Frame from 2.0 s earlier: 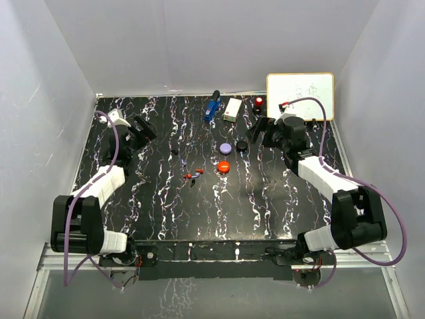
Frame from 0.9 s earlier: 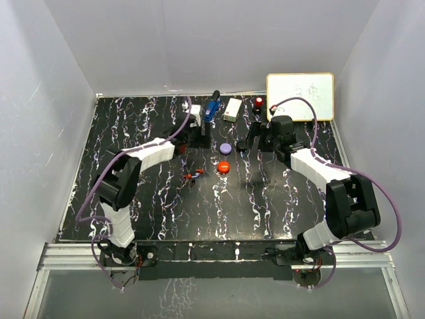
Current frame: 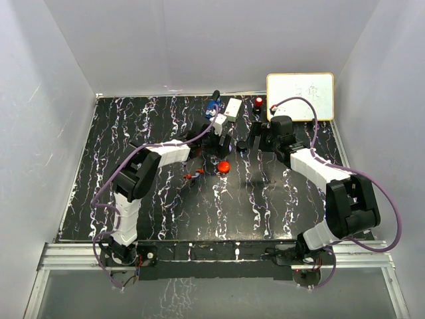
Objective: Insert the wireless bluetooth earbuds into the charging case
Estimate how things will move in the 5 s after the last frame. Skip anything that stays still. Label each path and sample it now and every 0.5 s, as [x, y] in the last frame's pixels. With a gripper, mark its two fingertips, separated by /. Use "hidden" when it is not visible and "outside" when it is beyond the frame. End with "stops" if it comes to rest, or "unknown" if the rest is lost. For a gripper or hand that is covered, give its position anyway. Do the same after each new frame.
purple charging case: [226, 148] [226, 148] [226, 148] [226, 148] [226, 149] [231, 139] [233, 142] stops
robot's left gripper: [216, 143]/[230, 151] [217, 145]/[229, 155] [220, 145]/[230, 155] [225, 146]/[231, 152] [224, 148]/[229, 153] [230, 138]/[235, 143] [233, 142]/[238, 148] stops
robot's right gripper: [247, 141]/[267, 143] [247, 142]/[267, 143] [247, 142]/[267, 143] [247, 142]/[267, 143] [245, 144]/[264, 146] [240, 146]/[252, 149] [238, 140]/[247, 143] [238, 139]/[244, 142] [237, 140]/[241, 143] stops

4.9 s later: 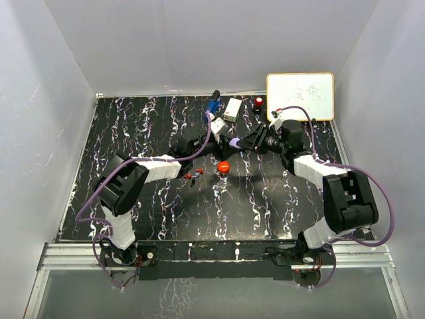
robot's left gripper: [236, 142]/[240, 148] [229, 136]/[241, 150] [212, 125]/[230, 135] [213, 135]/[231, 142] [217, 138]/[233, 145] [218, 141]/[235, 148] [210, 142]/[228, 147] [173, 152]/[191, 150] [173, 160]/[189, 159] [178, 164]/[192, 164] [181, 163]/[195, 163]

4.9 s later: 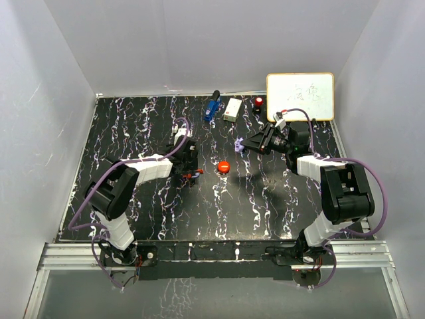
robot's left gripper: [180, 164]/[194, 163] [183, 163]/[197, 163] [192, 156]/[203, 157] [192, 166]/[204, 169] [193, 173]/[203, 177] [195, 174]/[202, 177] [196, 174]/[201, 176] [197, 173]/[201, 175] [198, 174]/[200, 175] [205, 155]/[207, 156] [211, 135]/[212, 135]

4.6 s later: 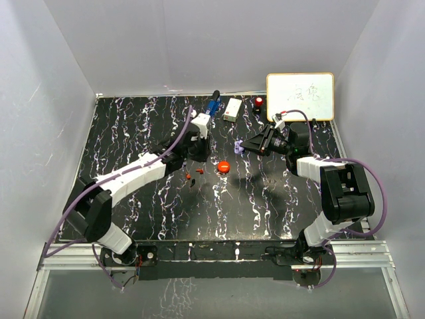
robot's left gripper: [208, 151]/[210, 152] [212, 133]/[213, 133] [220, 126]/[221, 125] [225, 125]/[226, 125] [235, 132]/[235, 131] [234, 131]/[235, 131] [235, 132]/[235, 132] stops

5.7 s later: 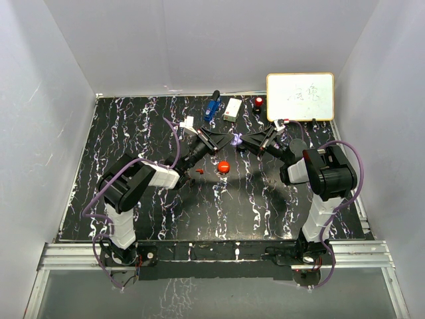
robot's left gripper: [234, 135]/[234, 135] [234, 136]/[234, 136] [233, 136]/[234, 135] [234, 137]/[234, 136] [233, 138]/[234, 136] [227, 139]/[228, 136] [225, 135]/[227, 133] [227, 136]/[230, 133] stops

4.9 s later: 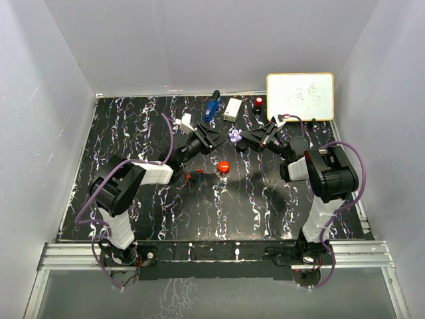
robot's left gripper: [226, 139]/[229, 135] [223, 137]/[227, 134] [224, 132]/[227, 128] [225, 134]/[228, 130] [228, 136]/[231, 133] [228, 137]/[231, 133] [227, 138]/[230, 134] [226, 138]/[230, 135] [198, 136]/[206, 130] [182, 153]/[194, 149] [178, 165]/[191, 161]

